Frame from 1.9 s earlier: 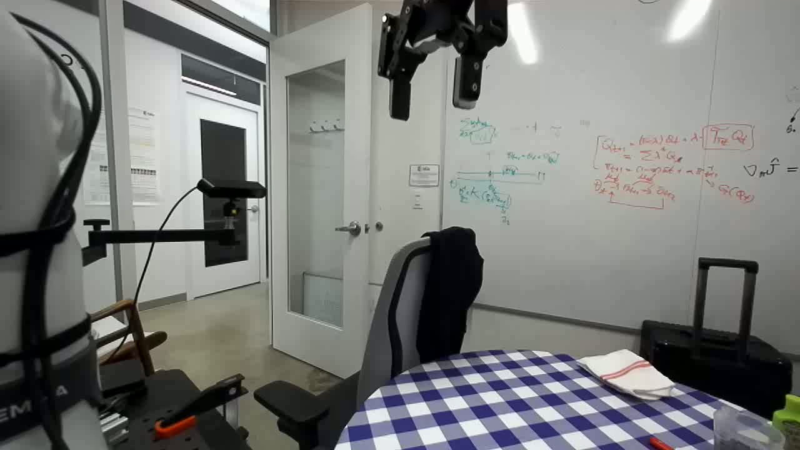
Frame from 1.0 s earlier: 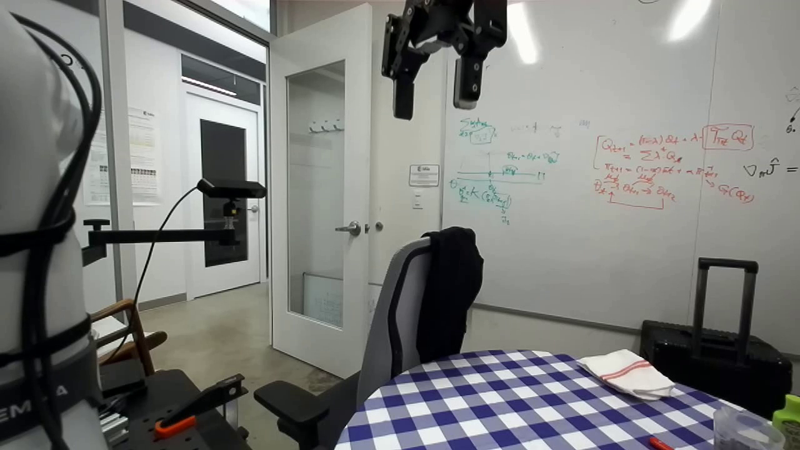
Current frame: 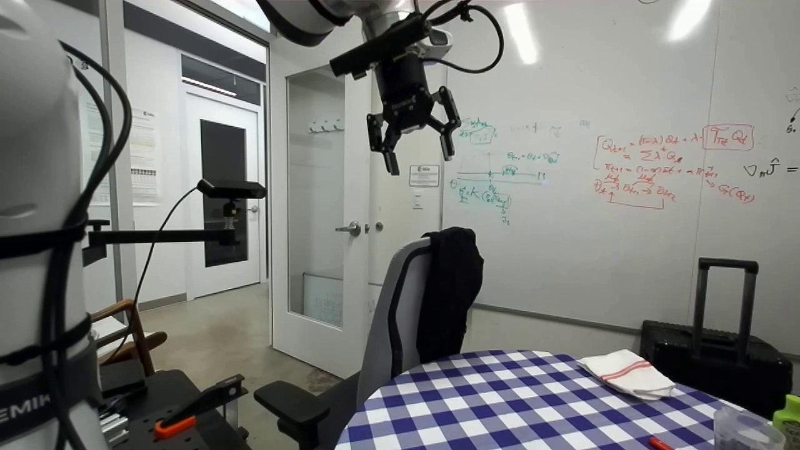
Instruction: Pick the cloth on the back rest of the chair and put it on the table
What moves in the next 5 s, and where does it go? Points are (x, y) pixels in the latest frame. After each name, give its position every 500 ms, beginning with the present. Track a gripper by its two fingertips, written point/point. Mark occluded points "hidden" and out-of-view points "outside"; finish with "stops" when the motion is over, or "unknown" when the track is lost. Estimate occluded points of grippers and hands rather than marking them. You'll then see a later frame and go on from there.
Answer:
gripper: (449, 160)/(400, 174) (481, 138)/(437, 158) (481, 137)/(437, 158) (464, 156)/(425, 174) (453, 183)/(420, 197) (444, 190)/(415, 204) (418, 216)/(391, 226) (431, 225)/(404, 234) (436, 235)/(410, 242) (432, 242)/(421, 246) (433, 239)/(432, 239)

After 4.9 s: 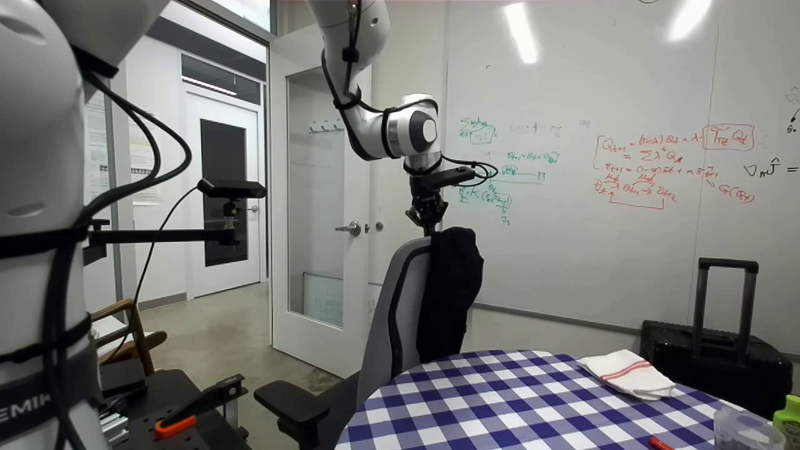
black cloth: (449, 290) (451, 282) (475, 250) (508, 230) (543, 233) (541, 255) (521, 289) (527, 332) (529, 373) (524, 401) (519, 412)
gripper: (431, 240)/(431, 241) (444, 216)/(443, 216) (483, 164)/(483, 165) (530, 127)/(529, 127) (572, 107)/(571, 107) (554, 132)/(553, 133) (538, 179)/(537, 179) (539, 238)/(538, 238) (540, 288)/(539, 288) (552, 356)/(551, 356) (538, 424)/(537, 423)

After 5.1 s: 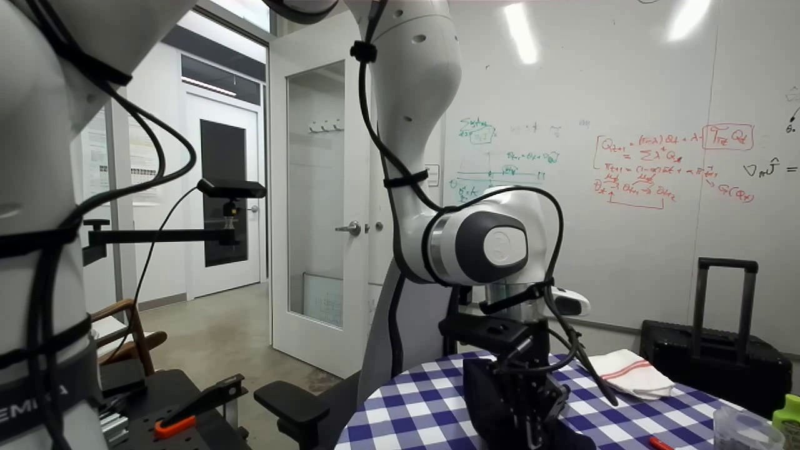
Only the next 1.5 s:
gripper: (535, 440)/(527, 436) (543, 411)/(508, 396) (523, 300)/(481, 294) (483, 248)/(439, 244)

